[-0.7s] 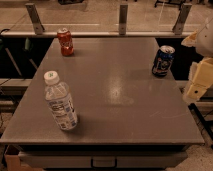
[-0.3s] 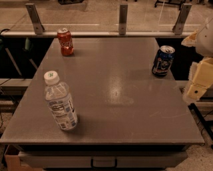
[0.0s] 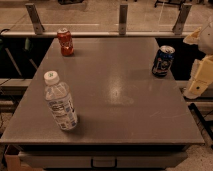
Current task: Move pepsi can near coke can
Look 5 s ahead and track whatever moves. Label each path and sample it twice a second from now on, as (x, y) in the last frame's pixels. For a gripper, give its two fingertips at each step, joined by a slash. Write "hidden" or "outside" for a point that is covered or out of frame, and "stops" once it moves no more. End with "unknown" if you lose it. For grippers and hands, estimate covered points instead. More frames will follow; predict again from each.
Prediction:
blue Pepsi can: (163, 61) (163, 61) (163, 61) (163, 61) (163, 61) (163, 62) (161, 60) (160, 58) (158, 56) (136, 48) (113, 42)
robot gripper: (189, 96)/(184, 41) (192, 86)/(191, 41) (188, 79)/(188, 44) (176, 77)/(178, 47) (167, 75)/(167, 47) (158, 69)/(158, 51) (154, 65)/(154, 50) (153, 61)/(153, 48) (151, 57)/(152, 46) (127, 48)/(130, 37) (104, 41)/(107, 31)

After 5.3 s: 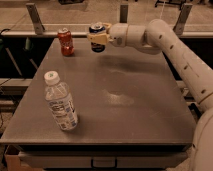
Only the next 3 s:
blue Pepsi can: (98, 37) (90, 38) (82, 38) (82, 40) (82, 42) stops
robot gripper: (88, 37)/(92, 26) (81, 37)/(84, 27) (73, 37)/(76, 27) (70, 42)/(76, 28) (68, 47)/(77, 30) (83, 46)/(99, 24) (98, 45)/(120, 19)

